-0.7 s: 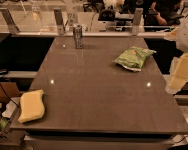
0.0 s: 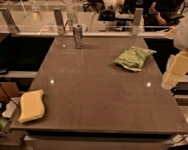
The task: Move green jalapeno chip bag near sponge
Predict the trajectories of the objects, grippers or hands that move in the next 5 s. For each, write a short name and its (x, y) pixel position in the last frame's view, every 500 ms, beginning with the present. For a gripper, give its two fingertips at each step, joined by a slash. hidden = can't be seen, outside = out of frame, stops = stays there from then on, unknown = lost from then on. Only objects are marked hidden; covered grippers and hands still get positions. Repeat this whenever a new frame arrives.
green jalapeno chip bag: (134, 58) (134, 58) (134, 58) (134, 58) (134, 58) (134, 58) (134, 58) (134, 58) (132, 58) (130, 56) (122, 54)
white robot gripper with yellow fingers: (166, 87)/(165, 78) (156, 80)/(156, 71) (148, 74)/(148, 66) (143, 69)/(143, 62) (140, 67)/(140, 60) (138, 67)/(138, 59) (136, 69)/(135, 60) (134, 69)/(133, 60) (133, 67)/(133, 61) (133, 62)/(132, 58) (128, 59)/(127, 56)

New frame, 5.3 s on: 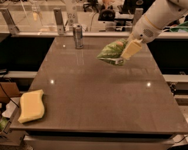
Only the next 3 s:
green jalapeno chip bag: (117, 52) (102, 56) (88, 64) (76, 74) (69, 81) (65, 86) (65, 89)
white robot gripper with yellow fingers: (123, 58)/(123, 55) (111, 63)/(110, 60) (98, 72)/(97, 68) (86, 82)/(85, 78) (78, 88)/(78, 84) (73, 93)/(73, 88) (71, 96)/(71, 91)

